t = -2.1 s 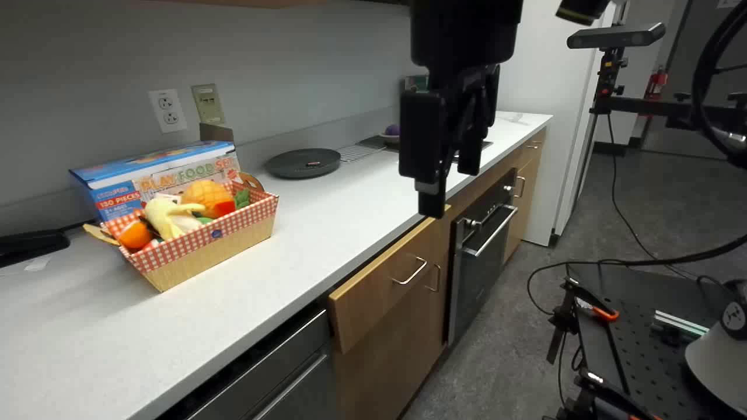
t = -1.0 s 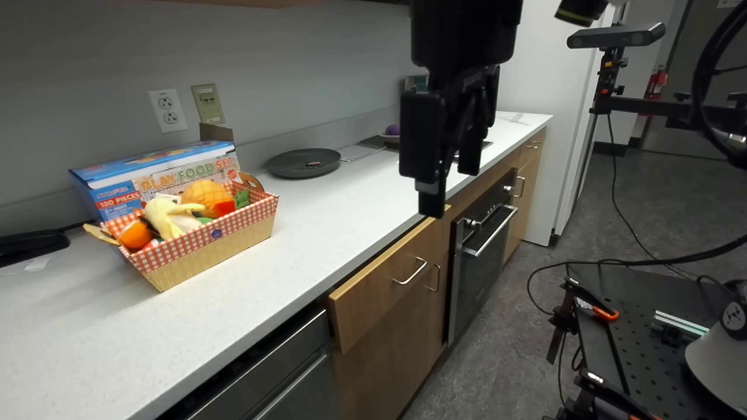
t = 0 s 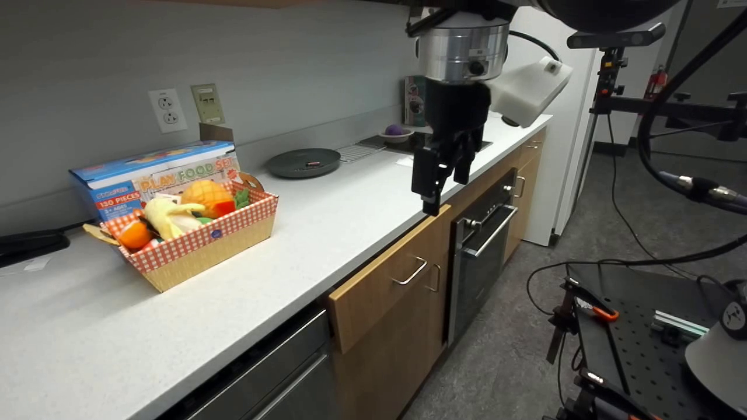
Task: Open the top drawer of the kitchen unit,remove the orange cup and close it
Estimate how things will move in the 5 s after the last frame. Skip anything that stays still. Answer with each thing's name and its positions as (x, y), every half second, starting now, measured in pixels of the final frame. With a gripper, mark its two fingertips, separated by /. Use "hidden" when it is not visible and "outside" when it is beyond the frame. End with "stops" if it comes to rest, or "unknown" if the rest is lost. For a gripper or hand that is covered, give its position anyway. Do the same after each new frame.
gripper: (458, 180)/(431, 209) (459, 182)/(432, 211) (462, 195)/(433, 218) (459, 225)/(428, 243) (458, 238)/(426, 250) (460, 251)/(426, 258) (465, 261)/(430, 265) (464, 264)/(428, 266) (458, 266)/(423, 264) (457, 270)/(422, 265) (454, 273)/(420, 267)

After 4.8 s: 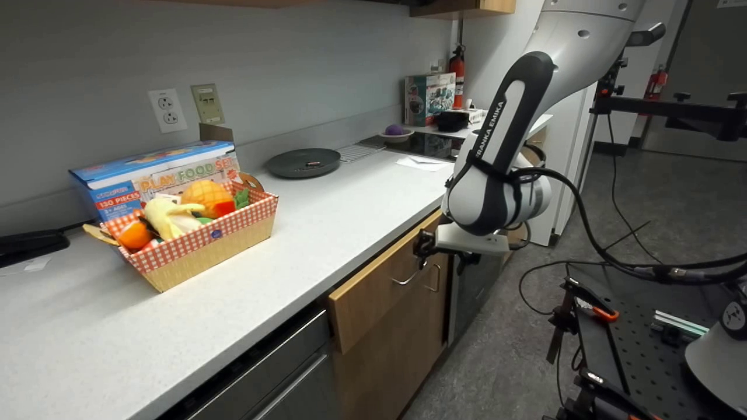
wooden drawer: (392, 275) (392, 275) (392, 275) (393, 276) (397, 279) (405, 284) (410, 288) stops
gripper: (456, 272)/(421, 267) (450, 273)/(416, 267) (450, 274)/(416, 267) (452, 275)/(418, 268) (459, 278)/(425, 271) (481, 283)/(444, 277) (526, 290)/(487, 291) (521, 266)/(483, 274) (508, 226)/(473, 240) (490, 194)/(452, 205) (489, 195)/(451, 206)

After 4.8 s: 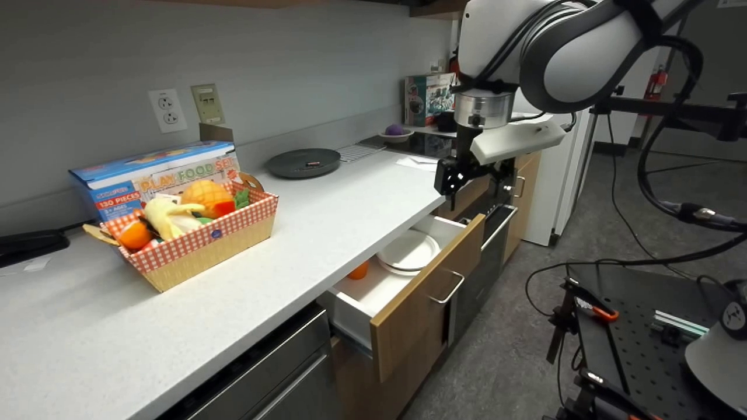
wooden drawer: (411, 288) (411, 288) (411, 288) (411, 288) (411, 288) (411, 288) (412, 288) (419, 294) (431, 303) (440, 309) (446, 312)
orange cup: (356, 262) (356, 262) (356, 262) (356, 262) (356, 262) (356, 262) (357, 262) (368, 266) (389, 275) (405, 282) (415, 286)
gripper: (489, 195)/(451, 206) (479, 199)/(442, 210) (455, 226)/(421, 240) (433, 236)/(402, 252) (426, 253)/(396, 272) (427, 257)/(398, 277) (427, 255)/(400, 274) (451, 258)/(427, 282) (486, 266)/(467, 295) (508, 276)/(490, 306) (525, 275)/(508, 305)

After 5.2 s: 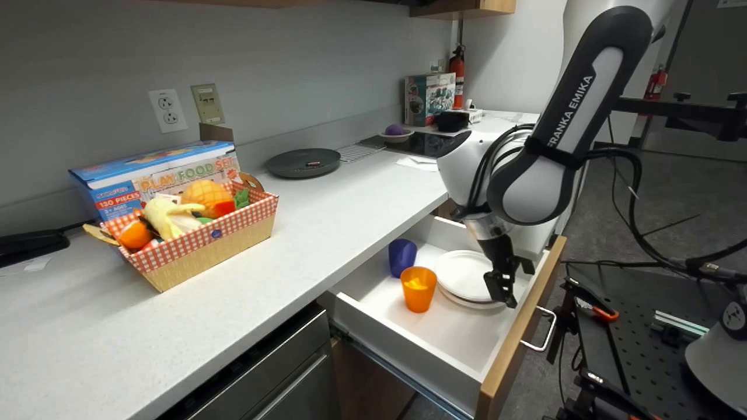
orange cup: (419, 288) (419, 288) (419, 288) (419, 288) (415, 286) (415, 282) (409, 279) (414, 275) (427, 254) (411, 226) (370, 209)
gripper: (529, 273)/(513, 304) (508, 259)/(489, 287) (458, 247)/(432, 267) (440, 251)/(414, 268) (439, 255)/(413, 272) (431, 265)/(420, 273) (422, 264)/(418, 266) (426, 260)/(425, 261) (440, 237)/(439, 238) (429, 203)/(427, 203) (388, 181)/(386, 182)

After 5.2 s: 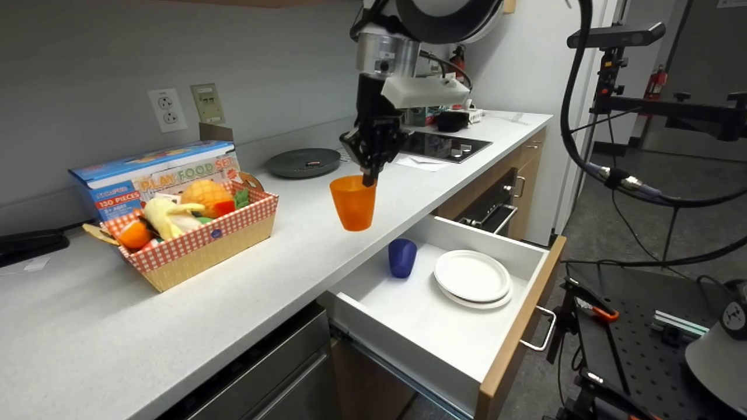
orange cup: (354, 202) (325, 215) (317, 226) (317, 238) stops
gripper: (371, 184)/(370, 184) (344, 199)/(343, 199) (338, 212)/(336, 212) (338, 223)/(336, 223) (337, 224)/(335, 225) (347, 219)/(321, 224) (357, 196)/(316, 203) (399, 186)/(362, 195) (457, 215)/(429, 231) (498, 233)/(474, 253) (519, 238)/(496, 259)

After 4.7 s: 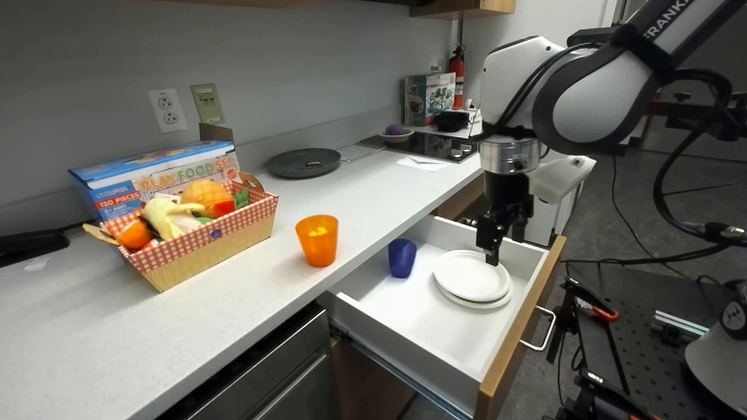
wooden drawer: (448, 313) (448, 313) (448, 313) (448, 313) (448, 313) (445, 312) (435, 305) (418, 294) (397, 279) (387, 273) (386, 272)
gripper: (515, 240)/(492, 261) (526, 238)/(504, 261) (560, 248)/(545, 276) (582, 267)/(572, 299) (582, 286)/(572, 318) (556, 293)/(543, 322) (519, 290)/(503, 318) (468, 282)/(448, 307) (407, 272)/(382, 292) (391, 264)/(365, 282) (408, 248)/(383, 265)

